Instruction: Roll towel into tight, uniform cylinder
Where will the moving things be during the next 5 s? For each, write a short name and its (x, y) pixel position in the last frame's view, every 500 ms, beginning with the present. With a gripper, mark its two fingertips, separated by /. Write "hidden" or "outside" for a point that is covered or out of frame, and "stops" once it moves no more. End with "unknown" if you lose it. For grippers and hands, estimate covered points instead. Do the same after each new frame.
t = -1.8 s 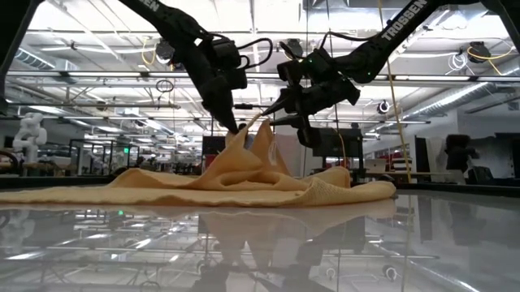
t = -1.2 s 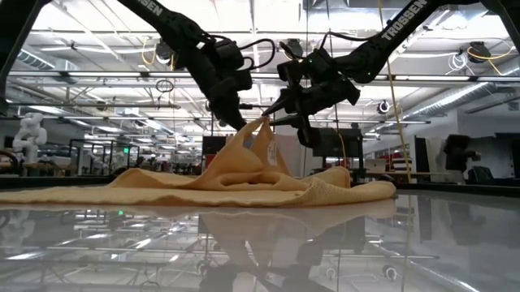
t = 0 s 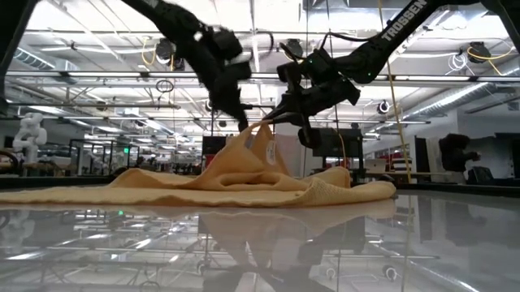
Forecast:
yellow waffle towel: (228, 181) (231, 176) (234, 171) (236, 167) (237, 167) (241, 160) (244, 138) (242, 107) (259, 109) (276, 111) (289, 112)
robot's left gripper: (245, 122)/(246, 120) (250, 82)/(254, 76) (256, 118)/(256, 118) (254, 144)/(251, 146) (262, 150)/(258, 152) (265, 102)/(265, 102) (246, 1)/(246, 1) outside outside outside outside
robot's right gripper: (265, 120)/(265, 120) (275, 98)/(275, 99) (293, 89)/(293, 89) (303, 93)/(303, 93) (306, 94)/(306, 94) (310, 85)/(310, 85) (285, 20)/(285, 20) outside outside outside outside

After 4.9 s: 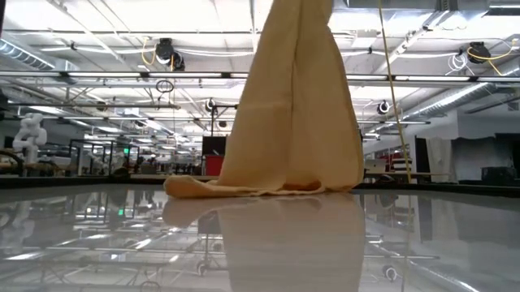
yellow waffle towel: (290, 112) (286, 111) (282, 110) (279, 109) (278, 110) (280, 111) (276, 114) (263, 112) (260, 106) (268, 108) (273, 107)
robot's left gripper: outside (250, 20)/(255, 9) (266, 24)/(267, 4) (284, 1)/outside (294, 6)/outside (294, 11)/(294, 9) outside (226, 30)/(231, 21) (257, 21)/(256, 8) (282, 42)/(274, 20) (308, 29)/(300, 10)

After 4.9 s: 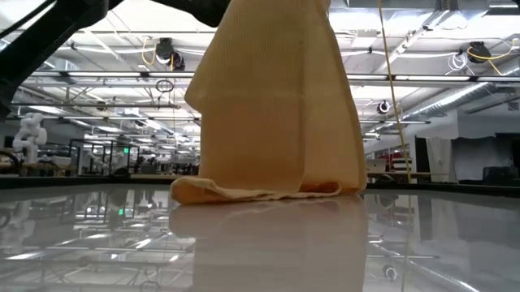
yellow waffle towel: (272, 107) (275, 108) (275, 109) (278, 113) (257, 106) (257, 100) (254, 102) (245, 105) (213, 108) (283, 119) (308, 115)
robot's left gripper: (300, 32)/(292, 13) outside outside outside outside outside outside outside outside outside outside

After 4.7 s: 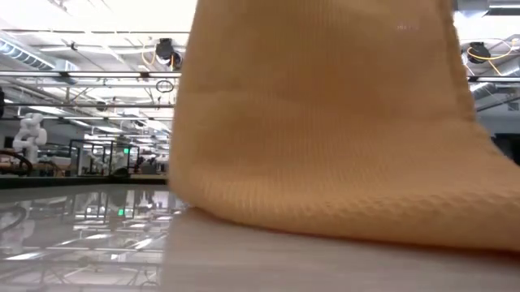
yellow waffle towel: (331, 125) (292, 108) (240, 86) (227, 92) (214, 97) (201, 103) (197, 103) (193, 102) (187, 103) (251, 129) (260, 132)

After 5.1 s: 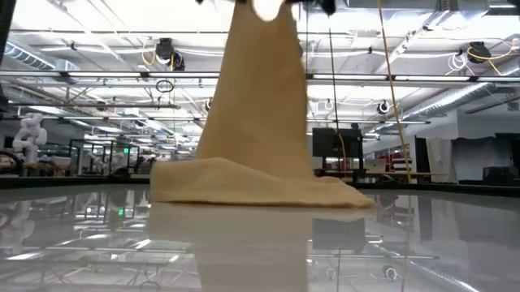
yellow waffle towel: (258, 131) (254, 158) (254, 167) (255, 169) (257, 174) (258, 175) (257, 181) (253, 188) (242, 191) (227, 192) (227, 192)
robot's left gripper: (244, 3)/(244, 3) (237, 77)/(237, 77) (237, 106)/(237, 106) (220, 88)/(230, 85) (231, 126)/(234, 119) (233, 174)/(234, 173) (230, 197)/(232, 196) (228, 199)/(229, 197) (214, 202)/(214, 200) (219, 161)/(219, 157) (213, 38)/(211, 32)
robot's right gripper: (289, 5)/(289, 5) (282, 68)/(282, 68) (282, 94)/(282, 94) (278, 100)/(278, 100) (279, 102)/(279, 102) (282, 104)/(282, 104) (292, 96)/(298, 100) (306, 49)/(307, 64) outside/(315, 15) outside (380, 21)/(385, 45)

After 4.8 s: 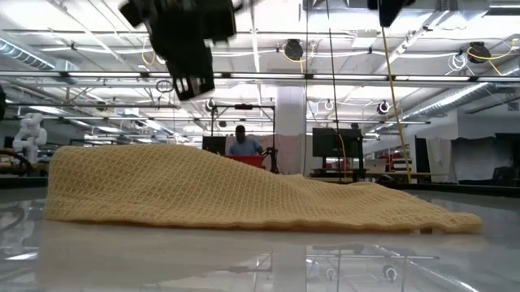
yellow waffle towel: (227, 192) (227, 192) (229, 192) (231, 192) (233, 191) (246, 190) (258, 178) (270, 164) (275, 153) (276, 148) (276, 147)
robot's left gripper: (208, 79)/(206, 72) (193, 44)/(192, 38) (119, 55)/(112, 31) (58, 104)/(1, 59) (76, 164)/(49, 133) (103, 187)/(102, 181) (150, 17)/(151, 15) (162, 86)/(163, 85) (193, 59)/(194, 56) (204, 55)/(206, 52) (205, 52)/(207, 49)
robot's right gripper: (393, 5)/(390, 25) (339, 25)/(352, 60) (403, 105)/(420, 134) (397, 86)/(410, 122) (411, 70)/(424, 112) (414, 70)/(425, 111) outside/(428, 50) outside/(492, 63) outside/(477, 88) (510, 139)/(451, 165) (459, 156)/(437, 161)

